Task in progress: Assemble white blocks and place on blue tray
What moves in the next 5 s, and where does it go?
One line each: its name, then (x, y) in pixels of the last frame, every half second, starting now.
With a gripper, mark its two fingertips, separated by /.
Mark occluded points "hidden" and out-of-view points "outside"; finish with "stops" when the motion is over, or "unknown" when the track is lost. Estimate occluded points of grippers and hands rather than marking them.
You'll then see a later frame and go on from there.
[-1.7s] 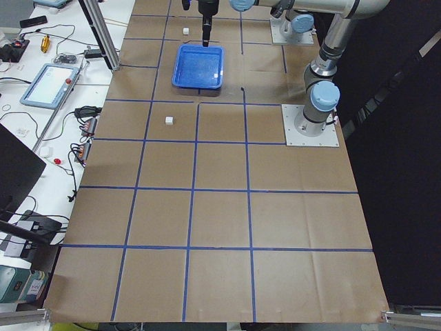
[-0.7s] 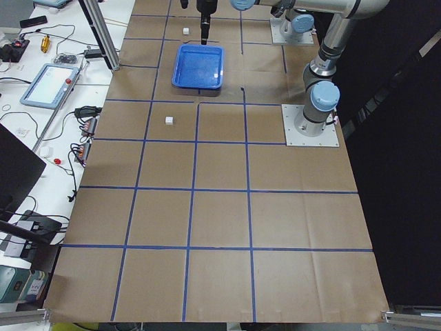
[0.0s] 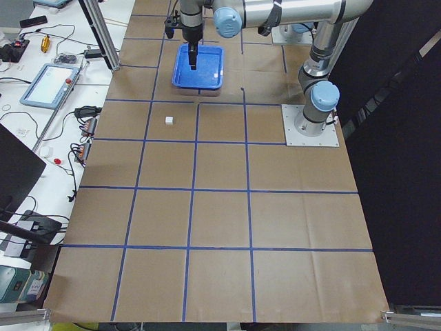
white block: (169, 121) (169, 121) (169, 121) (169, 121) (169, 121) (169, 121) (169, 115) (179, 89) (190, 63) (200, 61) (202, 64)
robot's left gripper: (194, 70)/(195, 55) (175, 97)/(177, 83) (169, 117)/(170, 103) (170, 125)/(172, 111) (168, 126)/(169, 113) (168, 126)/(169, 116) (168, 121)/(169, 115) (171, 88)/(175, 84) (186, 64)/(191, 62) (197, 62)/(203, 62) (202, 65)/(208, 66)
robot's right gripper: outside outside outside outside (188, 1)/(173, 1) (191, 15)/(177, 15) (196, 25)/(182, 24) (195, 31)/(182, 30) stops

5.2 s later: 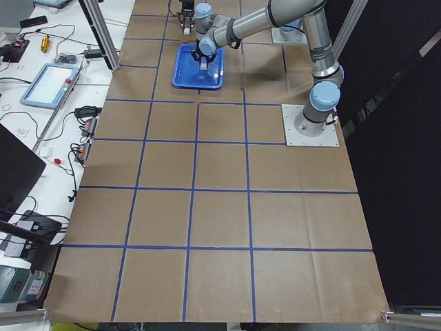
white block: (187, 31) (183, 26) (184, 23) (188, 20) (193, 34) (198, 46) (199, 54) (201, 59) (204, 61) stops
robot's left gripper: (201, 67)/(207, 67) (200, 67)/(208, 68) (194, 54)/(210, 55) (200, 46)/(218, 45) (202, 50)/(217, 43) (207, 49)/(213, 37) stops
robot's right gripper: (191, 33)/(185, 33) (188, 30)/(183, 30) (185, 20)/(179, 19) (192, 22)/(187, 22) (199, 36)/(193, 36) (202, 48)/(196, 47) (203, 57)/(197, 56) (206, 61)/(200, 61) stops

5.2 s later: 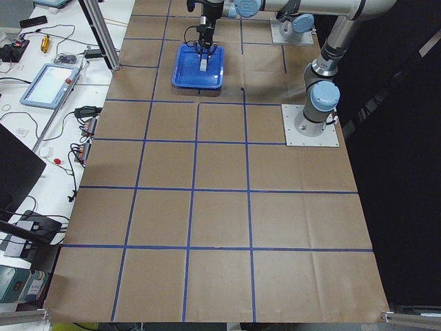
robot's right gripper: (208, 64)/(202, 64) (208, 65)/(203, 65) (209, 65)/(203, 65) (213, 63)/(198, 62) (206, 57)/(191, 54) (202, 47)/(189, 43) (198, 35)/(192, 30) (200, 26)/(201, 21) (198, 7)/outside outside outside

